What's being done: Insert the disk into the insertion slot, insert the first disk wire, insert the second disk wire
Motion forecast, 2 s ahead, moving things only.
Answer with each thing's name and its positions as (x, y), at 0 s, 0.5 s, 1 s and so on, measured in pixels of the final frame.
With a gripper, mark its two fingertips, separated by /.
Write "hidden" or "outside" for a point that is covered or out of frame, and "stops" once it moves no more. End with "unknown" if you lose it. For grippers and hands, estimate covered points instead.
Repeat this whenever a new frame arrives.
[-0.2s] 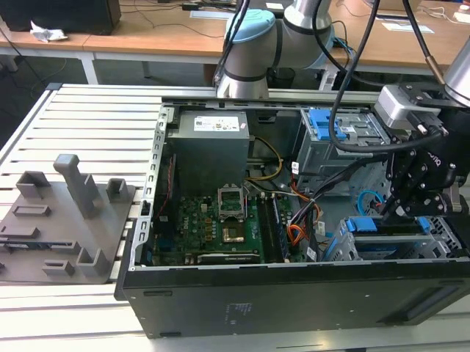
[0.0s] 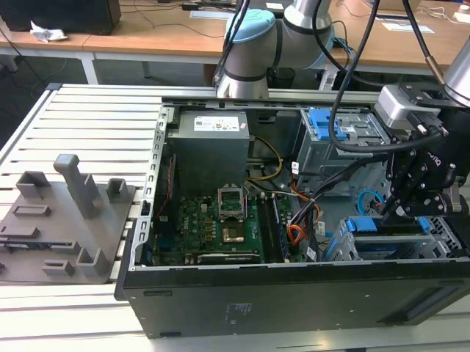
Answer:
gripper: (385, 217)/(386, 221) (384, 216)/(387, 223) (387, 211)/(391, 218) (394, 200)/(396, 203) (399, 196)/(399, 197)

